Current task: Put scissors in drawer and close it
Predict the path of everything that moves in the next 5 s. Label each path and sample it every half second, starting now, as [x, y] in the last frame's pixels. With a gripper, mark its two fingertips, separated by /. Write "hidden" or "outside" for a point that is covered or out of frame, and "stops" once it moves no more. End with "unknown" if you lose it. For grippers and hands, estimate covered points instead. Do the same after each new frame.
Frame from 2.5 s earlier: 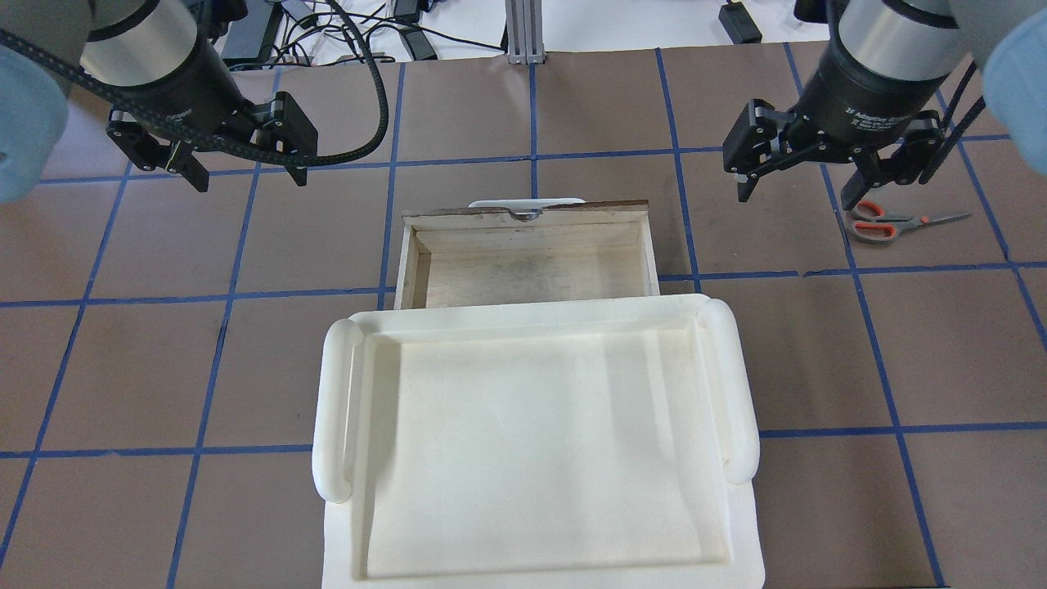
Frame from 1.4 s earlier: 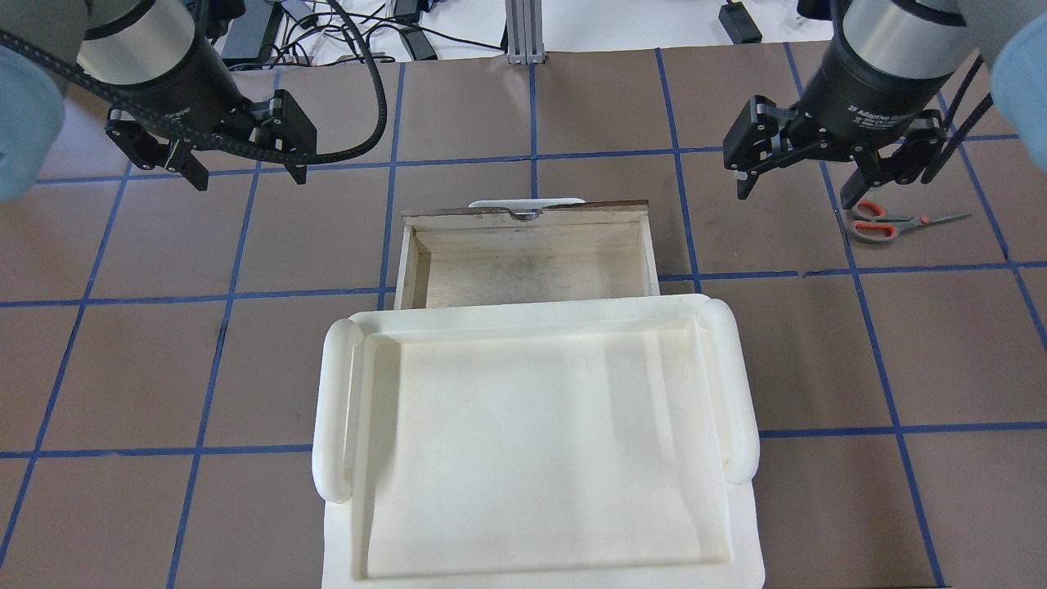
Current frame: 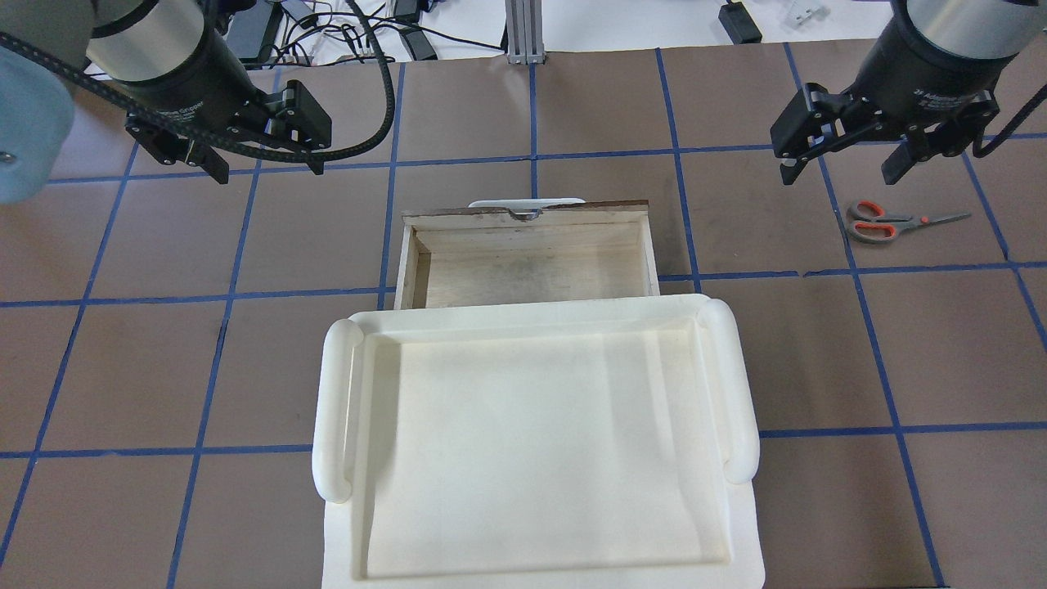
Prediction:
robot's right gripper: [788, 176]/[882, 176] [847, 179]/[930, 157] [913, 190]/[968, 148] [918, 185]/[945, 132] [947, 207]/[945, 155] [957, 220]/[941, 169] [951, 228]/[930, 181] [945, 236]/[923, 190] [933, 239]/[913, 195] [926, 239]/[908, 198] [920, 226]/[911, 210]

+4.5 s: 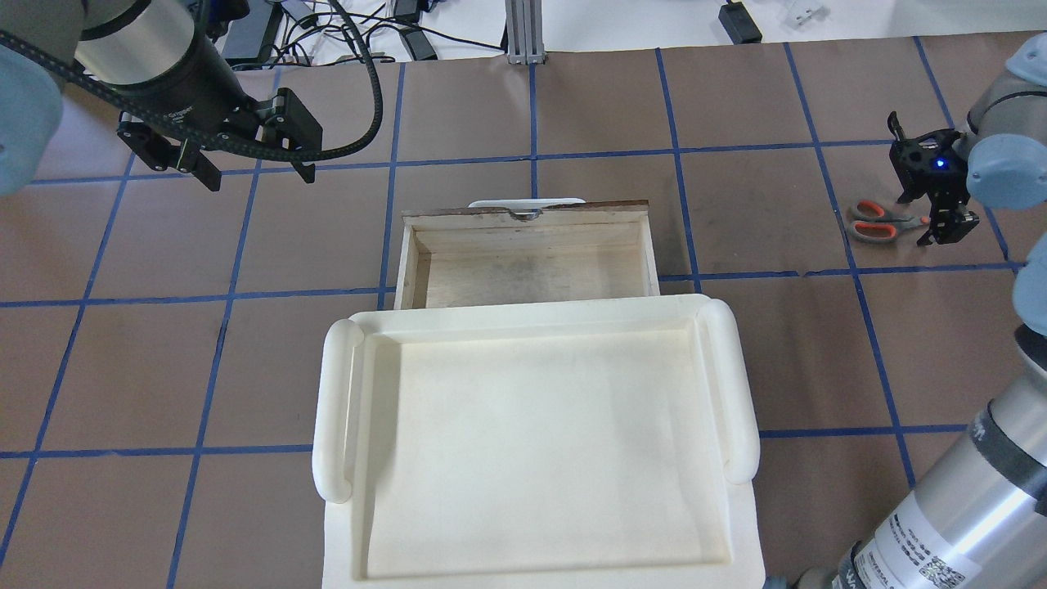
orange and grey scissors: [900, 221] [902, 220] [909, 213] [916, 193] [900, 177] [817, 167] [661, 203] [599, 231] [540, 259] [511, 277] [504, 285]
robot's right gripper: [926, 239]/[908, 198] [920, 226]/[912, 210] [925, 217]/[916, 201] [928, 200]/[919, 183] [890, 182]/[883, 163] [799, 191]/[796, 171] [679, 222]/[680, 200] [616, 249]/[616, 227] [567, 279]/[566, 256] [533, 298]/[532, 276] [521, 299]/[521, 278]

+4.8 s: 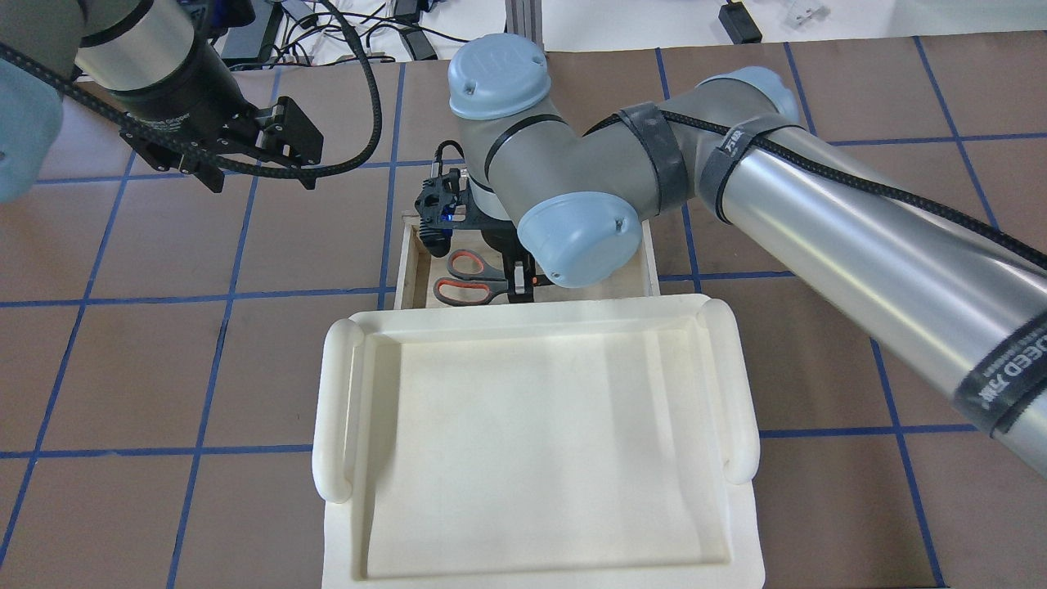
robot's left gripper: [225, 185]/[309, 181] [228, 180]/[312, 178] [238, 180]/[321, 173] [266, 145]/[343, 131] [351, 112]/[422, 98] [431, 104]/[496, 89] [467, 126]/[526, 112] [479, 154]/[535, 145] [498, 186]/[553, 179] [501, 213]/[556, 206] [503, 219]/[559, 212]
robot's right gripper: [525, 298]/[524, 277] [520, 304]/[520, 269] [538, 260]/[570, 201] [610, 189]/[684, 165] [718, 184]/[806, 175] [743, 195]/[833, 189] [734, 199]/[824, 193] [728, 202]/[817, 194] stops

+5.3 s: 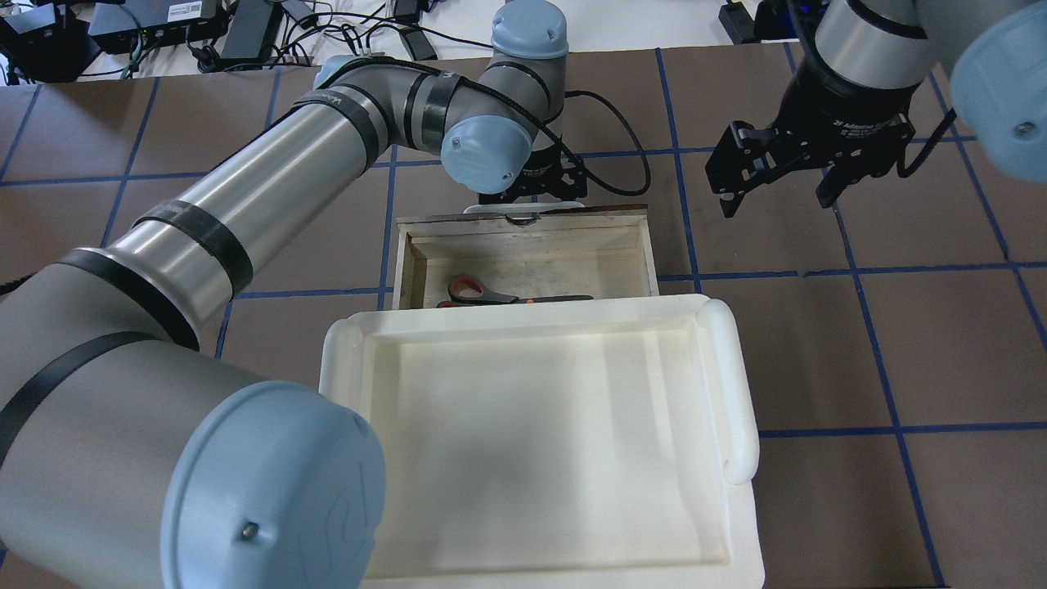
wooden drawer with white handle: [525, 272] [525, 297] [521, 318] hidden hidden hidden hidden hidden hidden hidden hidden
robot's left gripper: [501, 220]/[559, 212] [499, 237]/[559, 229] [486, 266]/[549, 260] [482, 292]/[545, 287] [482, 318]/[548, 315] [489, 330]/[555, 329] [491, 313]/[557, 311] [493, 234]/[563, 227] [479, 193]/[558, 183] [376, 161]/[464, 155] [249, 167]/[342, 162]

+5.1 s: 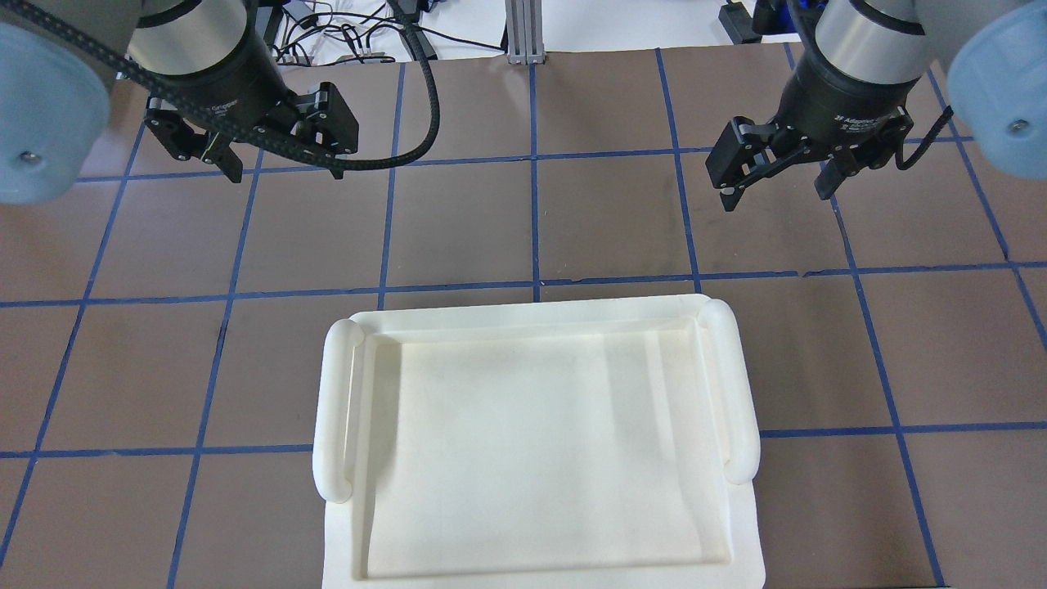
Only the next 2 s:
robot's left gripper: [243, 175]/[336, 170] [234, 177]/[324, 166] [217, 187]/[311, 179] [222, 199]/[314, 193] [218, 200]/[311, 196]

